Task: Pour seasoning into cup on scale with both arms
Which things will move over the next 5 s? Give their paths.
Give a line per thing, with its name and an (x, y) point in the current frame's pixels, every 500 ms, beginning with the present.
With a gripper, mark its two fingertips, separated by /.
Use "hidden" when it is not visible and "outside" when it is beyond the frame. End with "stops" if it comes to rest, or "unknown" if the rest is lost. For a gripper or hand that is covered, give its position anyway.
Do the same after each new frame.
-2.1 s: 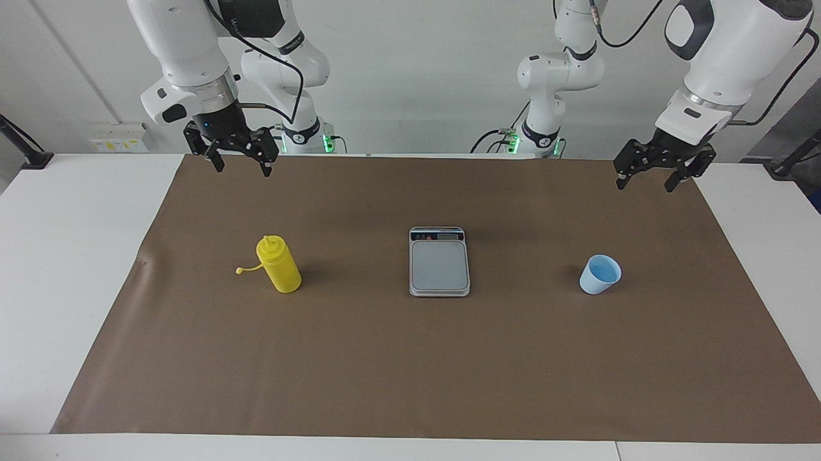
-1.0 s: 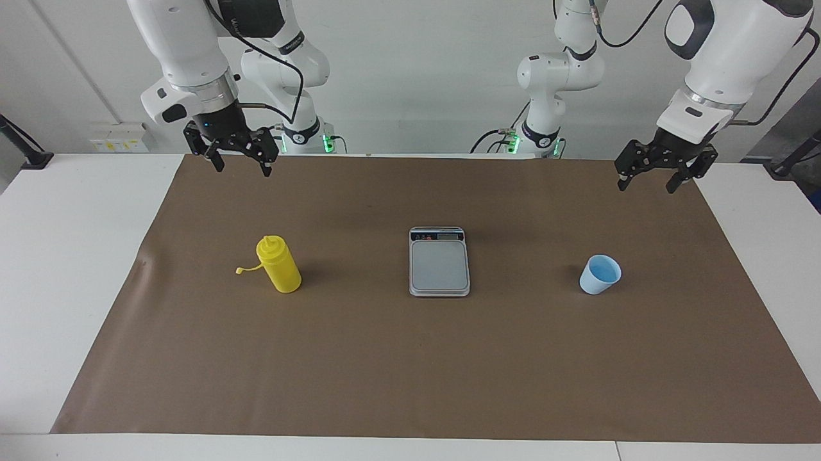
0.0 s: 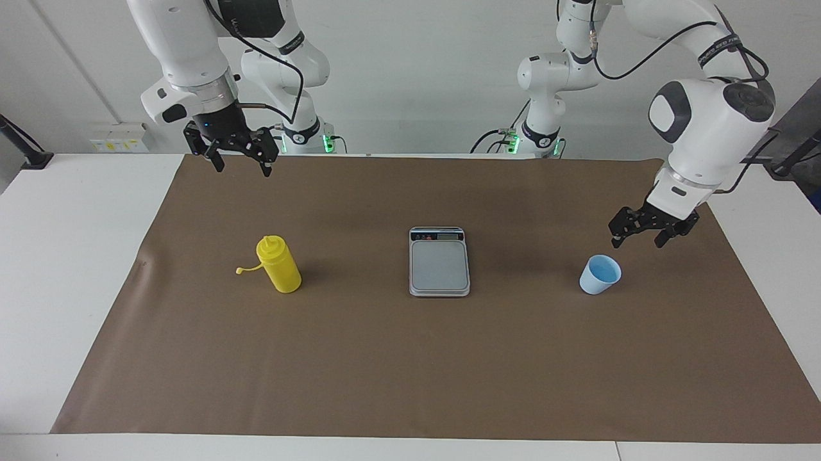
light blue cup: (599, 274) (599, 274) (599, 274) (600, 275) (606, 270) (596, 257) (528, 253) (468, 253) (449, 255) stops
robot's left gripper: (619, 243)/(659, 243) (617, 264)/(653, 261) (603, 275)/(636, 271) (604, 278)/(627, 276) (617, 274)/(619, 274) (626, 257)/(628, 257) (538, 251)/(540, 251) (482, 253)/(483, 253) (461, 256)/(463, 255) (458, 257)/(460, 257) (453, 259)/(460, 257)

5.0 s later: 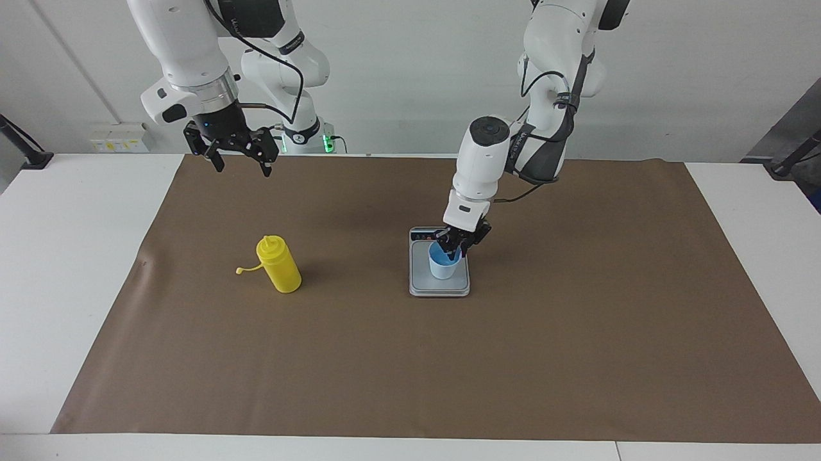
robot's left gripper: (452, 259)/(461, 257) (456, 260)/(489, 251) (525, 257)/(561, 249) (574, 249)/(613, 244) (608, 231)/(649, 229) (626, 208)/(670, 206) (634, 180)/(680, 179) stops
robot's right gripper: (222, 168)/(266, 173) (222, 168)/(266, 173) (222, 168)/(266, 173) (222, 171)/(266, 175) (225, 183)/(271, 184) (236, 221)/(280, 210) (233, 246)/(270, 226) (245, 262)/(276, 237) (262, 274)/(289, 248) (270, 278)/(298, 251) (281, 278)/(300, 260)

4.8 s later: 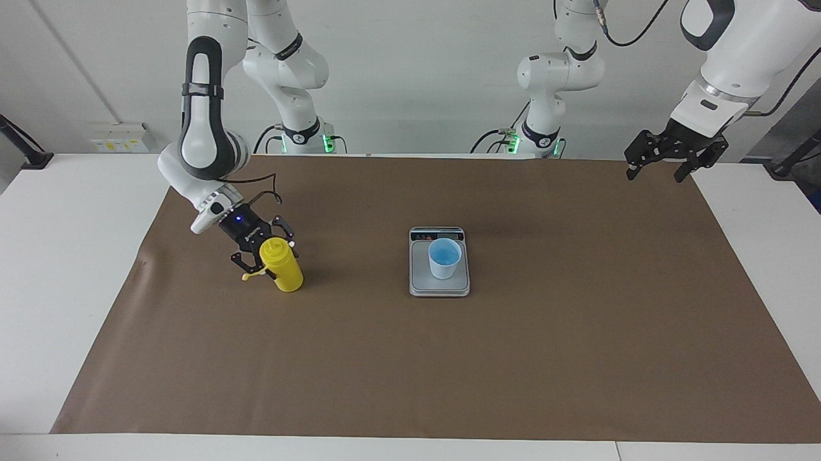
yellow squeeze bottle: (281, 264) (285, 268) (303, 270) (328, 269) (345, 265) (359, 260) (372, 259) (385, 263) (389, 267) stops
robot's right gripper: (277, 279)/(298, 258) (285, 280)/(301, 263) (303, 283)/(320, 267) (329, 282)/(345, 267) (345, 279)/(359, 264) (362, 263)/(374, 252) (375, 274)/(380, 264) (393, 273)/(392, 265) (398, 277)/(391, 270) (400, 278)/(391, 272) (405, 273)/(394, 266)

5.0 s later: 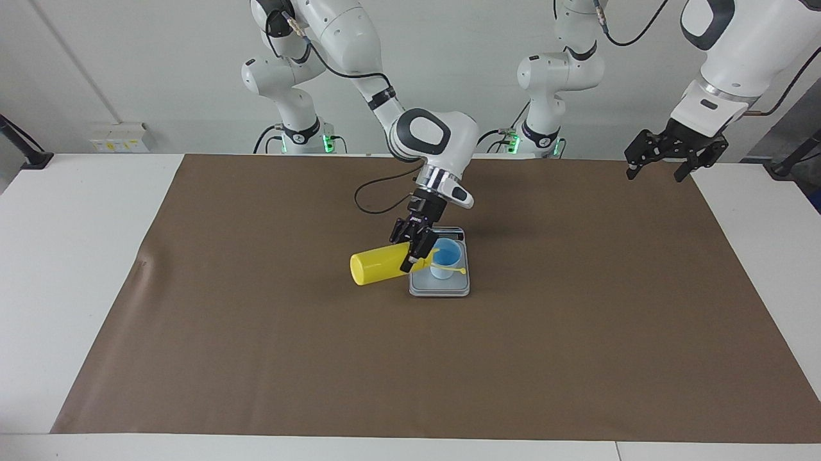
yellow squeeze bottle: (393, 262) (391, 260) (390, 261) (390, 261) (370, 262) (363, 245) (336, 244) (312, 251) (296, 257) stops
robot's right gripper: (404, 272)/(393, 266) (403, 271)/(392, 264) (401, 272)/(391, 265) (400, 271)/(392, 265) (373, 276)/(375, 266) (370, 259)/(375, 247) (341, 258)/(349, 241) (312, 267)/(324, 247) (299, 271)/(311, 252) stops

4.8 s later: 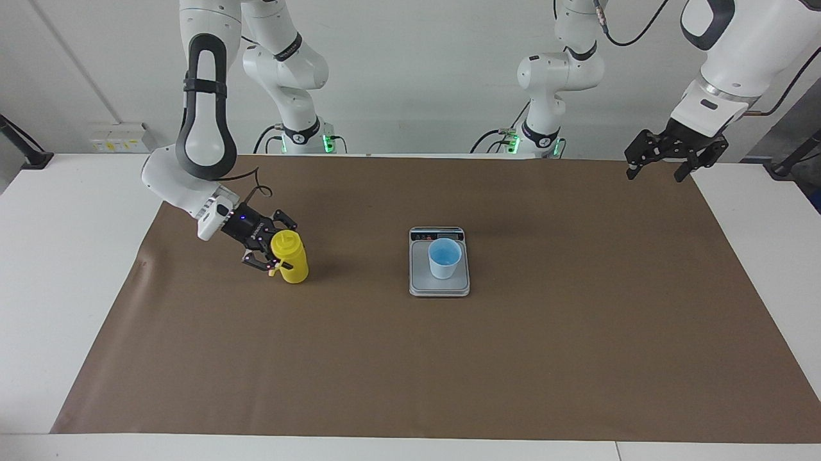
robot's right gripper: (293, 268)/(304, 250) (287, 271)/(306, 241) (279, 268)/(297, 238) (257, 261)/(274, 232) (231, 245)/(257, 217) (242, 226)/(280, 208) (234, 202)/(279, 196) (226, 178)/(273, 175) (229, 173)/(274, 172) stops

